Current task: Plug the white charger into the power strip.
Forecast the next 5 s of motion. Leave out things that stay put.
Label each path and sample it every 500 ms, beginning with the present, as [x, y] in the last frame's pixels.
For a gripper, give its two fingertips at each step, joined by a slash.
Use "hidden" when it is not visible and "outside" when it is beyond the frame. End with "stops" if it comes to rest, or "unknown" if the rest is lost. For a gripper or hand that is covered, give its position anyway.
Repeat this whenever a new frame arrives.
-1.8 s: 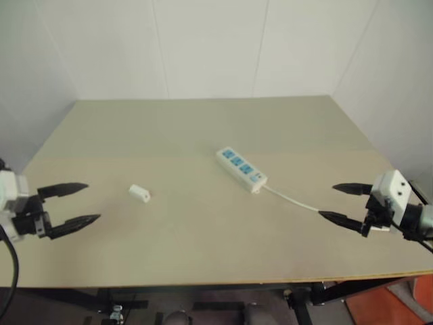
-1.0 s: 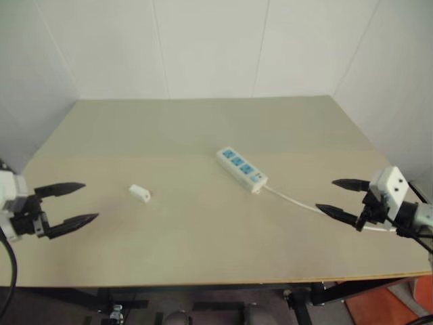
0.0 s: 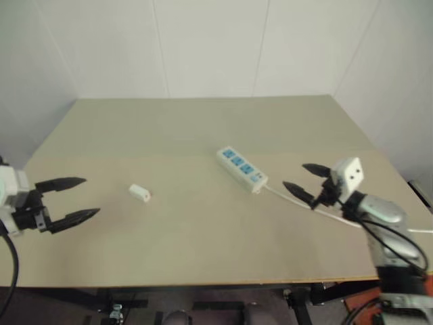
white power strip with blue sockets: [242, 170] [238, 169] [235, 168] [234, 168] [234, 169] [234, 169] [230, 170] [220, 193] [215, 209] [213, 210] [211, 210]
left gripper: [87, 179]/[100, 209] [108, 183]/[119, 213] [130, 187]/[138, 218] [139, 188]/[146, 219] [144, 188]/[150, 219] [145, 189]/[152, 219] [145, 190]/[152, 220] [145, 185]/[151, 216] [144, 179]/[139, 208] [143, 174]/[125, 198] [145, 177]/[118, 197]
right gripper: [302, 165]/[282, 182] [282, 165]/[264, 180] [263, 165]/[246, 177] [255, 167]/[239, 179] [253, 168]/[236, 180] [251, 170]/[235, 180] [249, 172]/[234, 183] [243, 188]/[233, 207] [240, 199]/[233, 222] [238, 200]/[230, 223] [236, 200]/[228, 223]

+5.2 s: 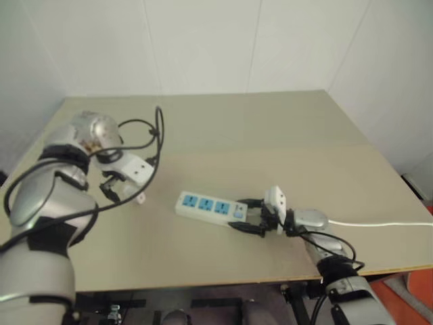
white charger: [135, 194] [137, 194] [139, 194] [140, 193] [161, 182] [175, 146] [199, 169] [206, 193] [206, 215] stops
white power strip with blue sockets: [211, 210] [214, 209] [214, 209] [216, 209] [217, 209] [216, 214] [203, 221] [199, 225] [196, 228] stops
left gripper: [147, 183]/[120, 202] [152, 188]/[127, 205] [154, 190]/[132, 206] [147, 191]/[138, 200] [166, 179]/[162, 190] [175, 135]/[181, 148] [199, 157]/[205, 169] [206, 181]/[211, 193] [207, 203]/[211, 217] stops
right gripper: [236, 200]/[227, 223] [238, 202]/[229, 224] [239, 202]/[229, 224] [240, 202]/[230, 224] [241, 203]/[232, 225] [239, 205]/[233, 228] [228, 208]/[223, 233] [223, 210]/[219, 236] [221, 213]/[217, 238] stops

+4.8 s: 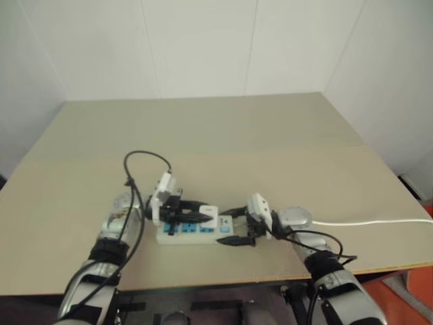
white charger: [208, 217] [207, 219] [206, 222] [206, 225] [205, 226] [205, 226] [205, 227] [205, 227] [207, 227] [210, 226] [212, 226]
left gripper: [210, 204]/[213, 218] [209, 207]/[212, 220] [208, 210]/[211, 223] [208, 214]/[211, 227] [207, 215]/[211, 229] [203, 214]/[206, 233] [199, 212]/[200, 238] [164, 204]/[165, 233] [141, 204]/[143, 236] [140, 202]/[143, 232] [122, 205]/[126, 236]
right gripper: [219, 214]/[216, 240] [219, 214]/[216, 240] [219, 215]/[216, 241] [219, 215]/[215, 241] [218, 216]/[215, 242] [218, 216]/[214, 242] [217, 216]/[214, 242] [217, 216]/[214, 242] [220, 216]/[217, 246] [252, 200]/[255, 231] [310, 201]/[313, 234]

